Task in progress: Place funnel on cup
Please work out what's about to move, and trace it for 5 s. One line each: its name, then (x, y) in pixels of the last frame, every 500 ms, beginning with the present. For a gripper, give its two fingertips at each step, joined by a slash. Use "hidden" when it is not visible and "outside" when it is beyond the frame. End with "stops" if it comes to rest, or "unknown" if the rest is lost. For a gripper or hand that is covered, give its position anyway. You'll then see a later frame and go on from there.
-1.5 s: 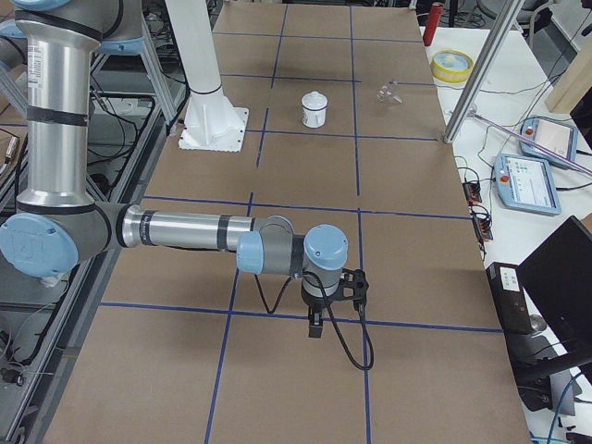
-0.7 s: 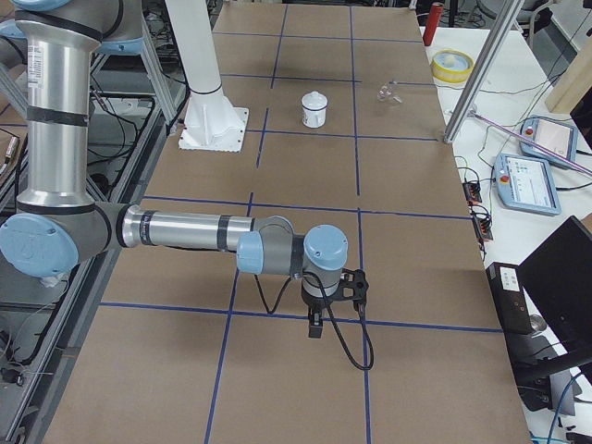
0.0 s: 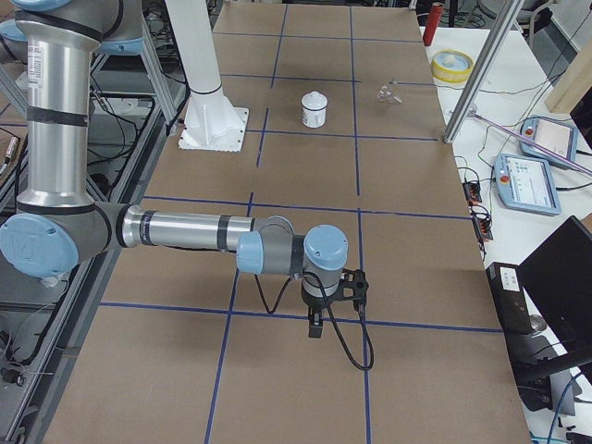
robot's left gripper: outside/(355, 0) (369, 8)/(364, 15) (354, 40)/(353, 43) (332, 66)/(334, 74) (320, 78)/(322, 89) (315, 86)/(317, 98) (313, 89)/(314, 101) (313, 90)/(314, 102) stops

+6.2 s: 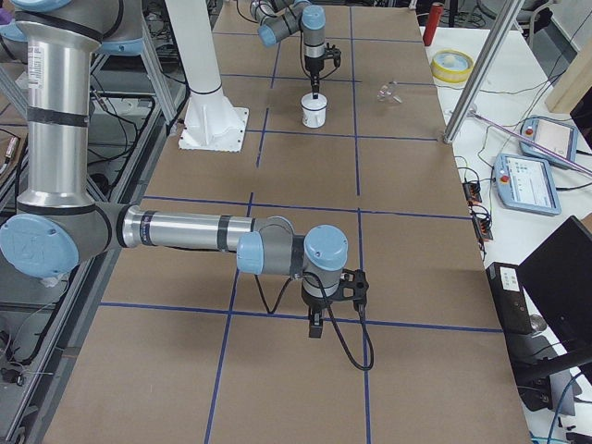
white round lid: (314, 99) (316, 83) (318, 68) (321, 80) (322, 86) (321, 89) stops
robot's left gripper: (313, 97)/(313, 101) (312, 82)/(313, 87) (317, 64)/(316, 68) (319, 76)/(319, 80) (322, 84)/(321, 89) (321, 87)/(320, 91) (319, 89)/(318, 94) (319, 82)/(318, 92) (333, 73)/(342, 77) (353, 80)/(368, 72) (365, 88)/(380, 79)

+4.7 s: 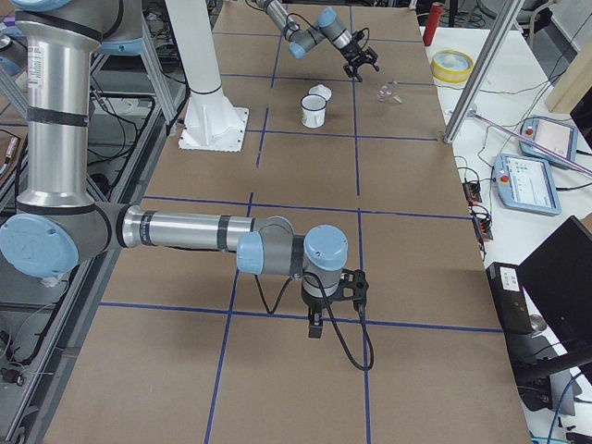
clear funnel: (388, 92) (388, 92) (388, 92) (388, 92) (388, 92) (391, 90) (398, 83) (389, 73) (365, 65) (346, 65) (331, 76)
robot's left gripper: (359, 85)/(374, 75) (370, 90)/(385, 80) (382, 87)/(396, 77) (386, 87)/(398, 78) (387, 88)/(398, 80) (391, 86)/(396, 83) (398, 77)/(398, 76) (393, 63)/(394, 63) (373, 52)/(374, 52) (346, 60)/(347, 60) (326, 72)/(326, 72)

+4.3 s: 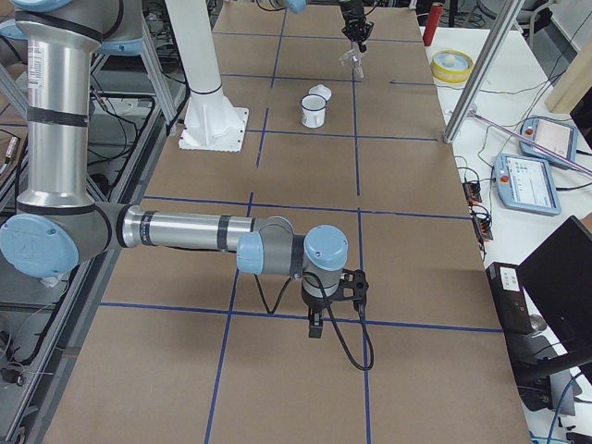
clear funnel: (352, 60) (337, 71) (323, 81) (316, 88) (313, 92) (311, 96) stops
robot's left gripper: (360, 56)/(360, 56) (332, 65)/(333, 65) (323, 83)/(323, 83) (327, 97)/(327, 97) (320, 102)/(320, 103) (313, 107)/(313, 108) (313, 107)/(313, 108) (313, 107)/(314, 108) (315, 106)/(317, 110) (318, 88)/(324, 101) (333, 50)/(333, 61)

